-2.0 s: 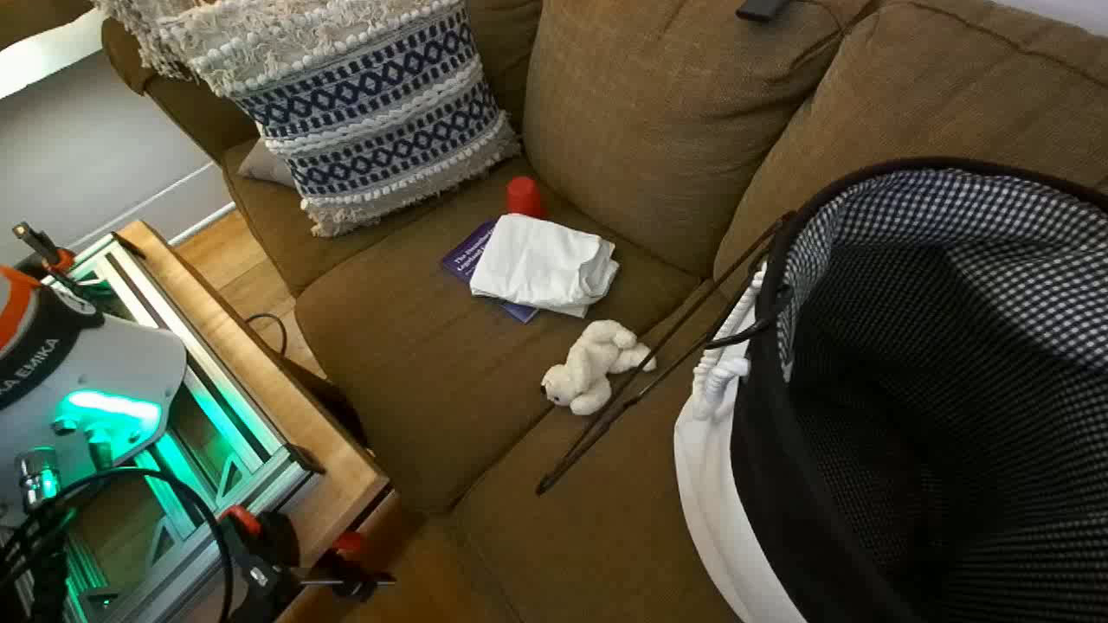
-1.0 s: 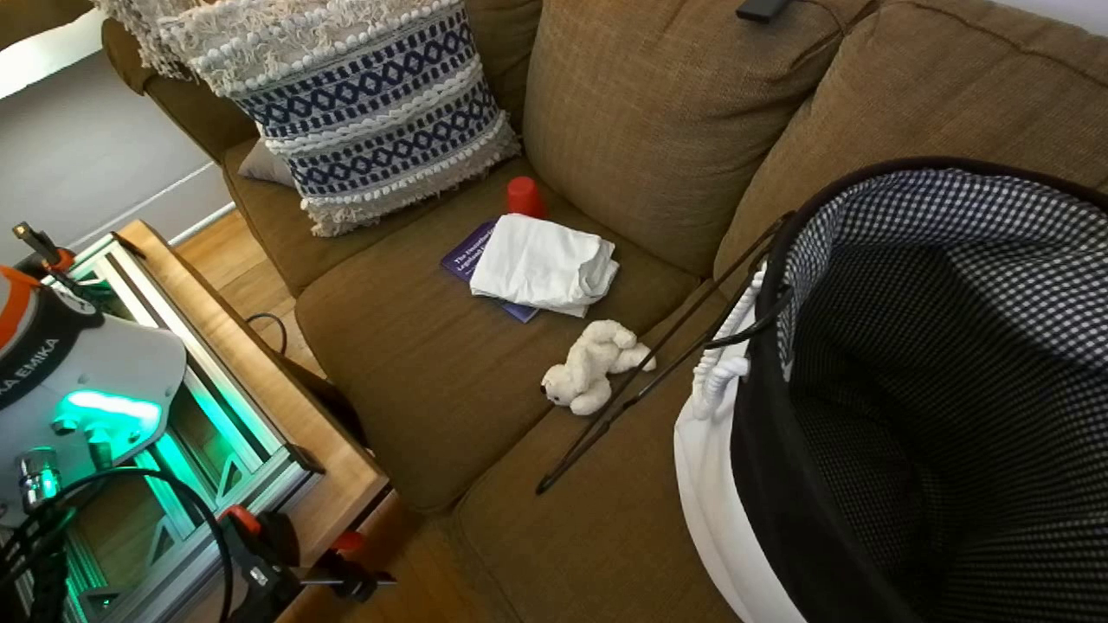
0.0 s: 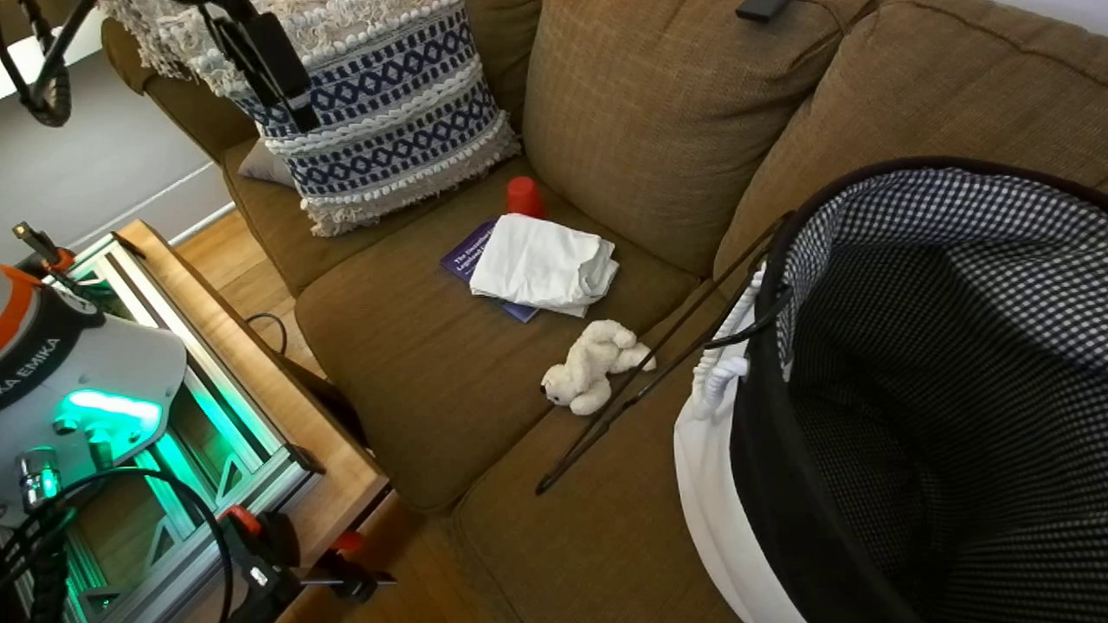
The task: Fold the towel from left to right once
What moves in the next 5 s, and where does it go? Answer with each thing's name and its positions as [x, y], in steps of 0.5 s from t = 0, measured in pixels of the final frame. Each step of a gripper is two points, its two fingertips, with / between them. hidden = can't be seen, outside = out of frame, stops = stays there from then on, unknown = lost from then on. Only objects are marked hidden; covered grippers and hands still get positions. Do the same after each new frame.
gripper: [313, 125]/[277, 103] [314, 110]/[277, 90] [351, 179]/[310, 166] [398, 230]/[356, 215] [421, 212]/[379, 200] [445, 227]/[404, 220] [461, 265]/[423, 256] [485, 259]/[449, 251] [504, 258]/[471, 254] [503, 258]/[487, 257] [496, 250]/[494, 250]

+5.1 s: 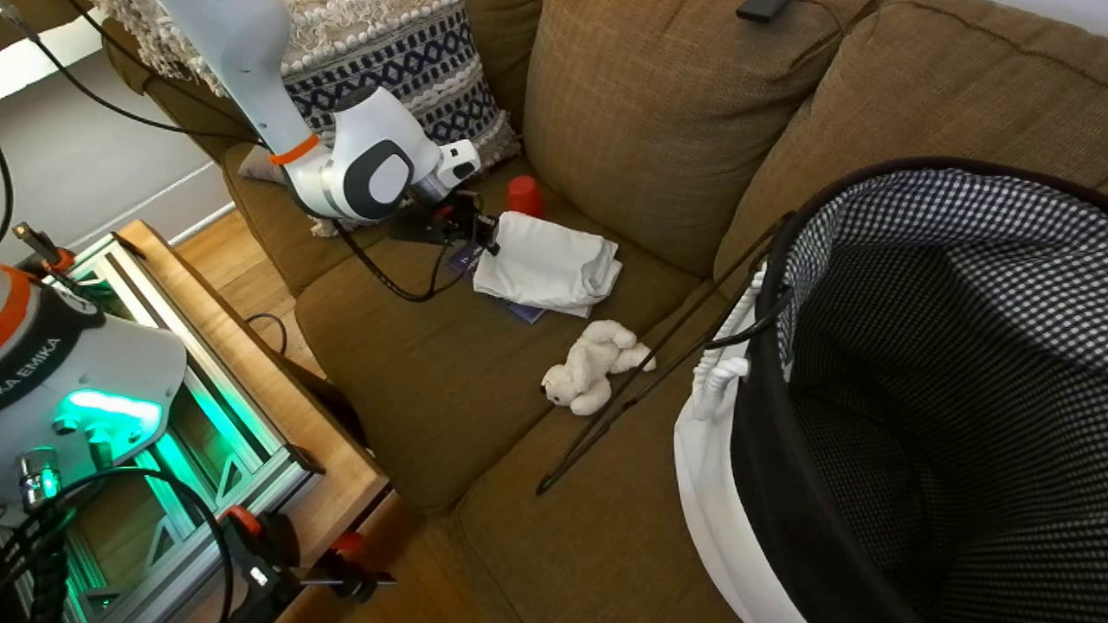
white towel: [547, 265] [511, 253] [533, 260] [553, 258] [566, 260] stops
gripper: [494, 249]/[492, 249] [459, 236]/[457, 235] [504, 246]/[502, 246] [537, 238]/[535, 238] [569, 247]/[567, 247] [586, 258]/[573, 257] [600, 260]/[573, 254] [561, 273]/[536, 259] [528, 273]/[507, 244] [528, 265]/[512, 234] [553, 273]/[544, 239]

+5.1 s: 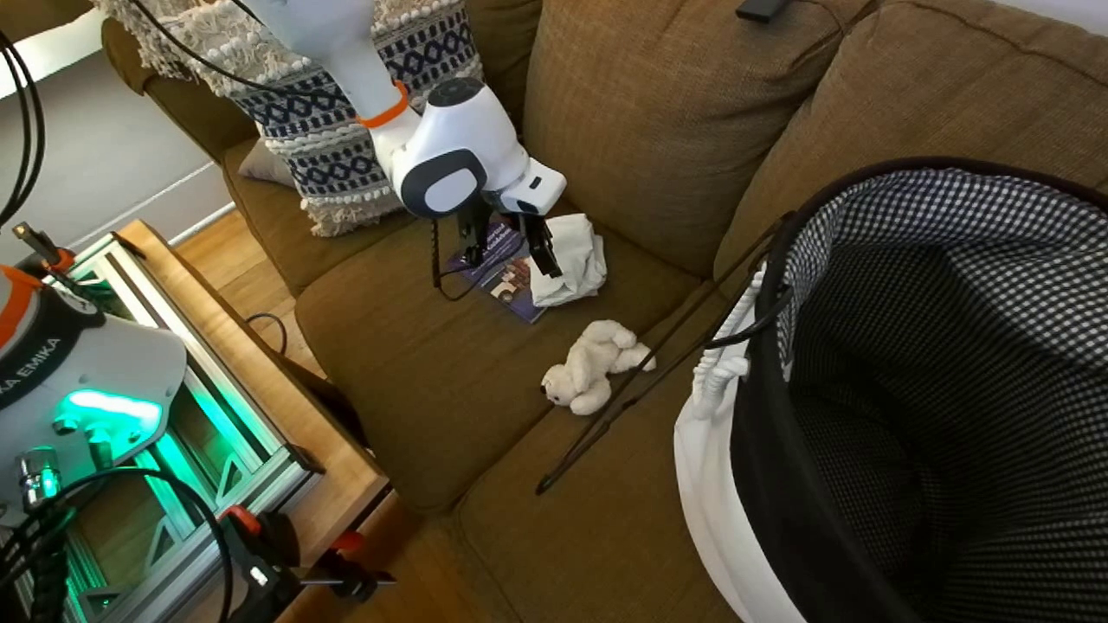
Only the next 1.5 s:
gripper: [557, 273]/[547, 240] [569, 292]/[559, 258] [582, 284]/[569, 251] [587, 234]/[561, 202]

